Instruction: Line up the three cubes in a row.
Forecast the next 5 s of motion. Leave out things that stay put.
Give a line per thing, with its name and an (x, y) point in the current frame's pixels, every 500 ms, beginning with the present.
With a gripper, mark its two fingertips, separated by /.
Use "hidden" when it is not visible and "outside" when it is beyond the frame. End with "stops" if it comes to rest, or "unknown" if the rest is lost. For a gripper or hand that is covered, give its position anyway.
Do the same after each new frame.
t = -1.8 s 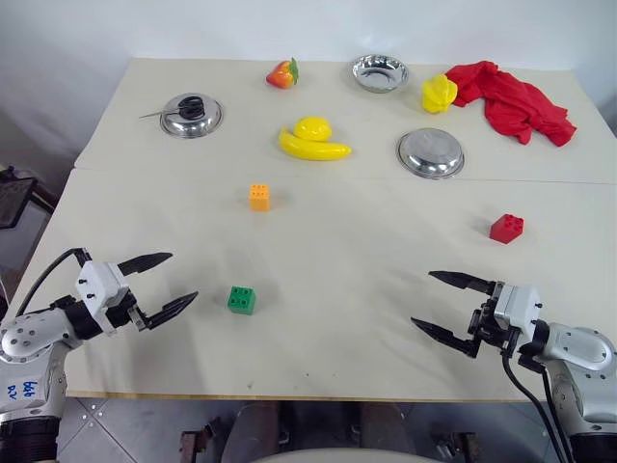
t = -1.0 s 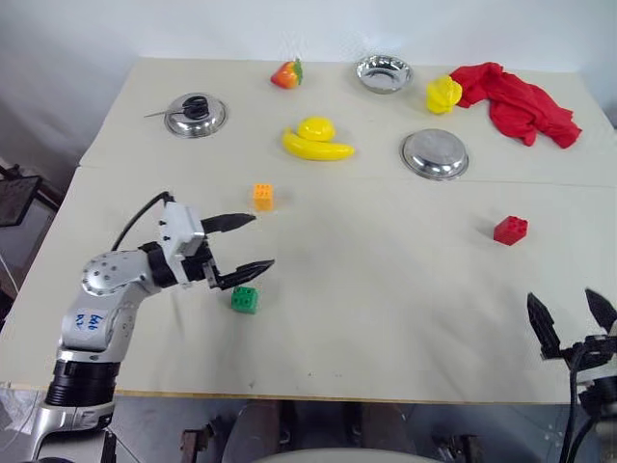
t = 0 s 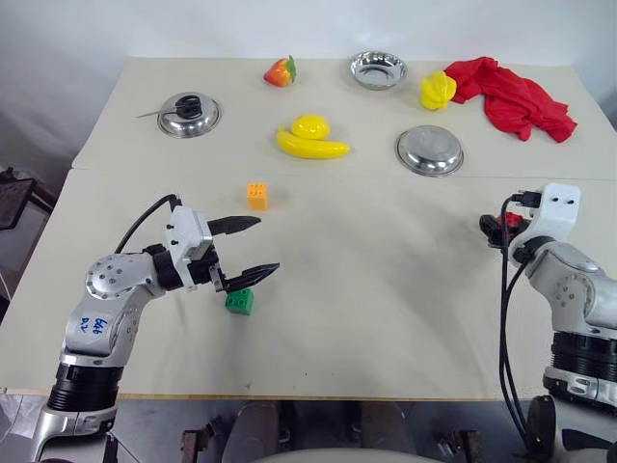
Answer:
red toy cube: (506, 226) (463, 240) (432, 249) (426, 249) (432, 251) (433, 252) (440, 254) (448, 258) (444, 256) (437, 253) (437, 253)
green toy cube: (239, 301) (236, 302) (234, 301) (232, 300) (239, 297) (239, 297) (278, 269) (327, 234) (380, 250) (374, 248) (375, 247)
left gripper: (261, 220)/(281, 264) (256, 221)/(276, 264) (247, 222)/(268, 265) (202, 231)/(227, 269) (133, 274)/(159, 309) (205, 273)/(218, 318) (274, 247)/(278, 284) (334, 217)/(331, 242) (389, 238)/(387, 256) (369, 214)/(365, 246) (262, 232)/(274, 266)
right gripper: (520, 218)/(485, 218) (459, 231)/(445, 244) (417, 239)/(417, 262) (412, 214)/(411, 257) (432, 249)/(435, 308) (460, 268)/(456, 324) (479, 277)/(469, 330) (496, 285)/(481, 338) (540, 283)/(508, 329) (520, 267)/(489, 312) (475, 256)/(451, 306)

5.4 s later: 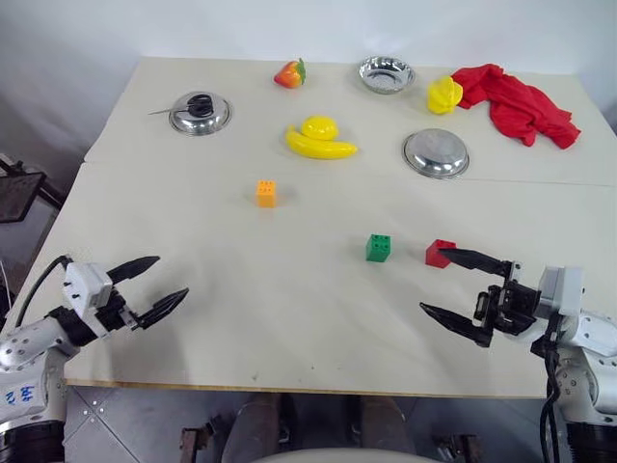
orange toy cube: (266, 194) (264, 194) (265, 193) (266, 187) (266, 186) (283, 192) (314, 235) (324, 243) (327, 241) (329, 243) (323, 242)
left gripper: (160, 258)/(189, 288) (230, 191)/(254, 219) (253, 196)/(283, 213) (254, 189)/(286, 201) (255, 185)/(282, 192) (278, 185)/(296, 206) (315, 224)/(319, 252) (328, 219)/(330, 256) (326, 231)/(330, 254) (326, 235)/(330, 255) (320, 235)/(322, 257)
right gripper: (437, 249)/(419, 303) (454, 253)/(434, 303) (453, 265)/(432, 314) (446, 263)/(426, 313) (438, 260)/(418, 309) (452, 266)/(431, 314) (485, 287)/(461, 334) (490, 287)/(463, 333) (491, 284)/(464, 332) (508, 292)/(482, 340) (524, 292)/(501, 339)

